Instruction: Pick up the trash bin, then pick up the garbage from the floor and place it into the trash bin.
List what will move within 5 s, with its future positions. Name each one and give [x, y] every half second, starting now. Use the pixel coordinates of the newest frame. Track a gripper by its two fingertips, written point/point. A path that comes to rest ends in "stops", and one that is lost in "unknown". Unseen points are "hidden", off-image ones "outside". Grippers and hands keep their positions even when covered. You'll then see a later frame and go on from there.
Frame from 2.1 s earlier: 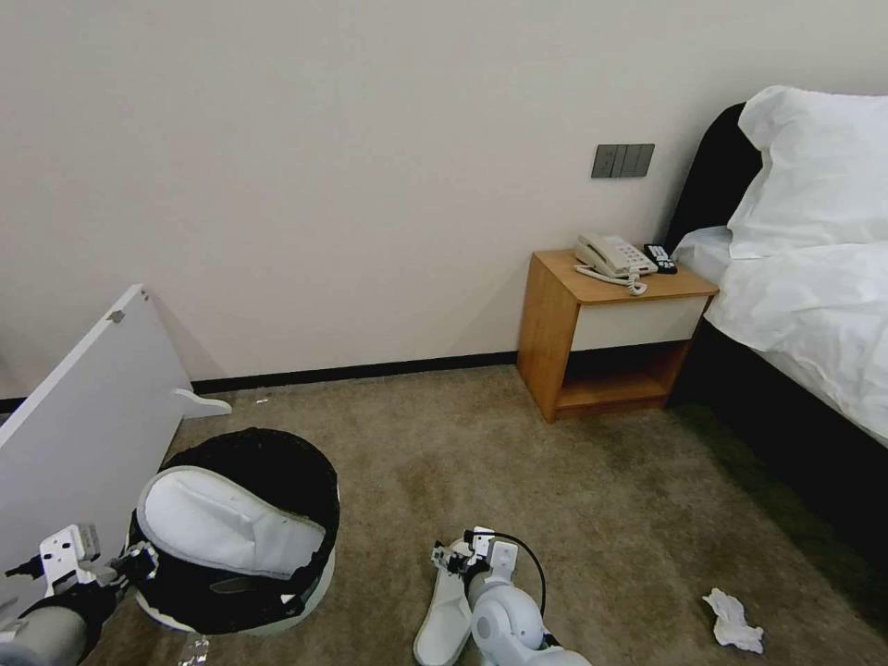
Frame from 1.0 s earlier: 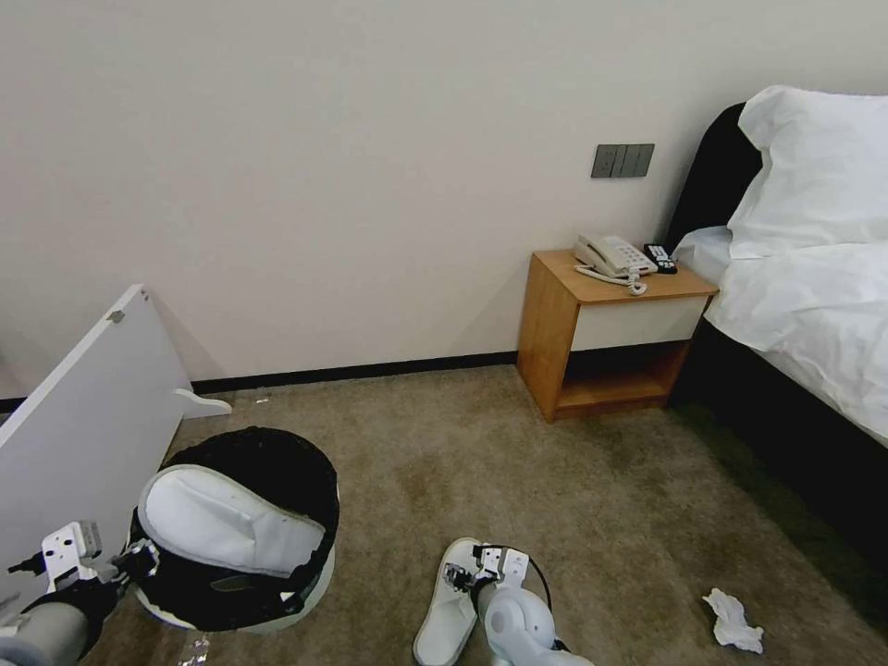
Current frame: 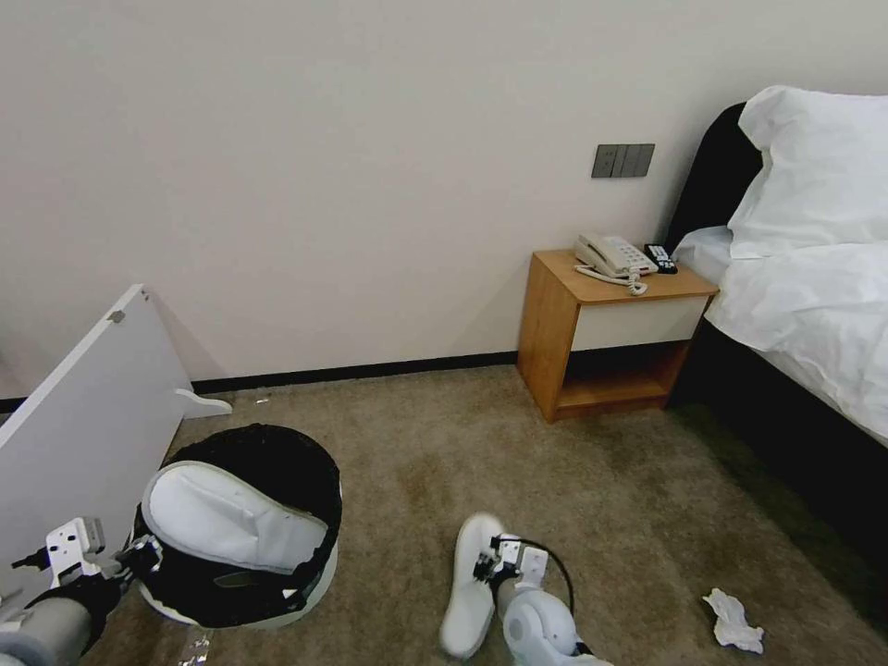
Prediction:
trash bin with black liner: [239, 526] [269, 534] [299, 542] [316, 547] [311, 546] [310, 543] [311, 541] [312, 541] [313, 541] [311, 539] [307, 535]
white slipper: [229, 518] [260, 524] [291, 531] [308, 536] [302, 536] [300, 533] [302, 530] [302, 529] [303, 529] [302, 526] [298, 522]
white slipper: [473, 586] [450, 469] [426, 352] [372, 301] [299, 384] [298, 477] [309, 518] stops
robot's left gripper: [162, 533]/[163, 533] [197, 525]/[199, 524] [239, 531]/[240, 530] [242, 536]/[243, 535] [237, 535]/[238, 535] [234, 531]/[235, 530] [235, 530]/[236, 530] [240, 531]/[241, 531] [241, 533]/[242, 532] [236, 531]/[238, 530] [234, 528]/[235, 527]
robot's right gripper: [481, 561]/[480, 561] [522, 426]/[522, 426] [506, 338]/[506, 338] [396, 278]/[396, 278] [322, 372]/[322, 372] [316, 467]/[316, 468] [323, 517]/[323, 517] [337, 495]/[324, 522] [344, 451]/[314, 510] [382, 399]/[346, 459] [543, 314]/[501, 336]

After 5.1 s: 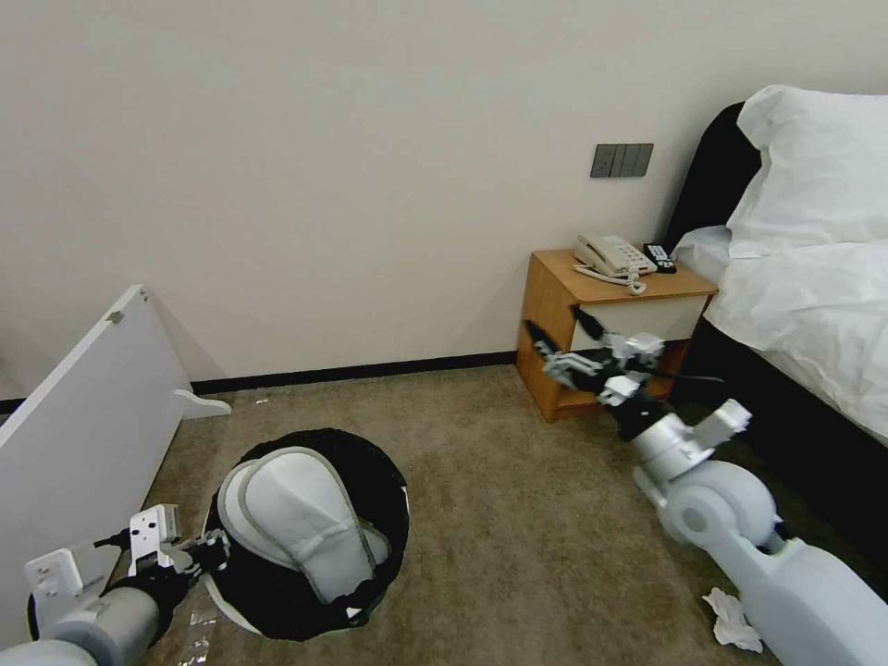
trash bin with black liner: [307, 534] [307, 532] [301, 530] [296, 530] [294, 533] stops
white slipper: [297, 522] [297, 519] [291, 519] [286, 519] [283, 522] stops
white slipper: [308, 522] [308, 521] [302, 519] [297, 519] [294, 522] stops
crumpled white tissue: [733, 622] [733, 622] [733, 622] [733, 622] [733, 622] [733, 622] [733, 621] [733, 621] [733, 620] [738, 622] [749, 602]
robot's left gripper: [232, 526]/[233, 525] [233, 522]/[234, 522] [227, 523]/[228, 522] [221, 523]/[222, 522] [219, 526]/[220, 525] stops
robot's right gripper: [576, 312]/[532, 326] [688, 386]/[630, 390] [747, 477]/[681, 485] [785, 591]/[721, 595] [825, 641]/[756, 637] [786, 632]/[724, 626] [782, 639]/[722, 631] [780, 634]/[721, 624] [756, 627]/[725, 622] [743, 632]/[742, 632] [752, 620]/[752, 620]

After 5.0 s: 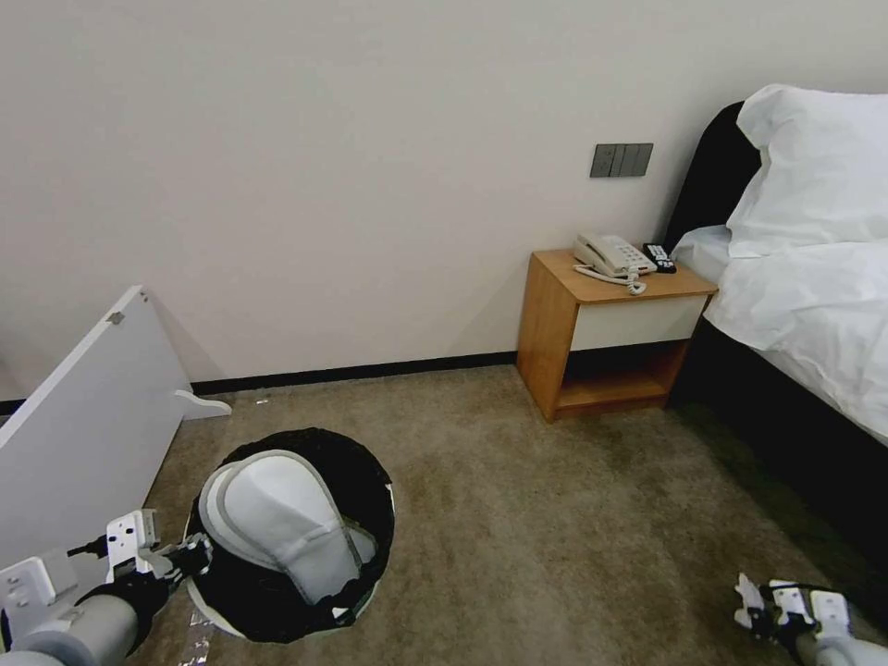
trash bin with black liner: [290, 536] [309, 545] [324, 549] [326, 553] [325, 552] [325, 553] [326, 556] [326, 559] [325, 558] [321, 555] [316, 549]
white slipper: [280, 524] [299, 532] [314, 535] [316, 539] [315, 538] [316, 538] [318, 539] [318, 543] [312, 544] [307, 542] [301, 537]
white slipper: [290, 523] [310, 533] [325, 538] [326, 543] [325, 541] [325, 541] [329, 543] [326, 546] [320, 547] [315, 546] [311, 540]
crumpled white tissue: [749, 602] [708, 453] [543, 358] [414, 369] [357, 436] [357, 498] [356, 504] [359, 514] [380, 533] [389, 540] [387, 537]
robot's left gripper: [214, 529]/[216, 528] [235, 533]/[237, 533] [246, 533]/[248, 533] [249, 539]/[250, 538] [247, 536]/[249, 536] [248, 537]/[250, 536] [252, 537]/[253, 537] [253, 543]/[254, 542] [249, 541]/[250, 540] stops
robot's right gripper: [752, 620]/[752, 620] [722, 454]/[722, 454] [545, 359]/[545, 359] [413, 376]/[413, 377] [357, 458]/[357, 458] [364, 513]/[364, 513] [363, 524]/[361, 527] [371, 511]/[353, 547] [389, 504]/[359, 566] [400, 504]/[371, 565] [409, 484]/[379, 544]

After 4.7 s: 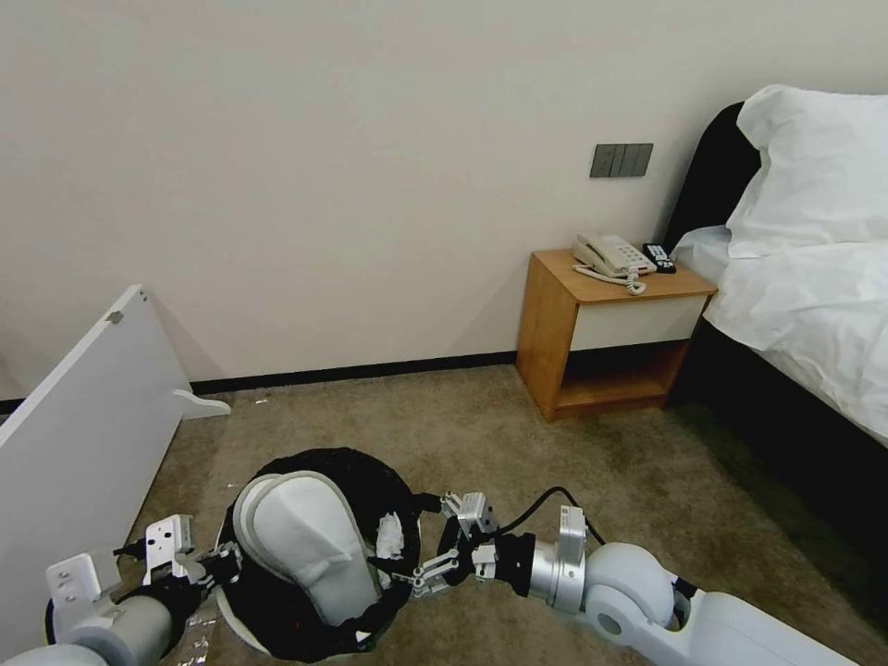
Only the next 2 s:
trash bin with black liner: [319, 554] [313, 546] [308, 539] [307, 529] [309, 522]
white slipper: [305, 541] [299, 534] [293, 527] [290, 518] [292, 511]
white slipper: [314, 544] [309, 538] [305, 531] [303, 524] [305, 518]
crumpled white tissue: [390, 540] [384, 535] [379, 531] [375, 524] [376, 519]
robot's left gripper: [244, 539]/[245, 538] [242, 538]/[243, 537] [232, 531]/[233, 531] [233, 515]/[234, 515] [234, 502]/[236, 502]
robot's right gripper: [405, 502]/[376, 563] [436, 434]/[400, 485] [660, 350]/[602, 366] [765, 421]/[683, 421] [717, 423]/[639, 428]

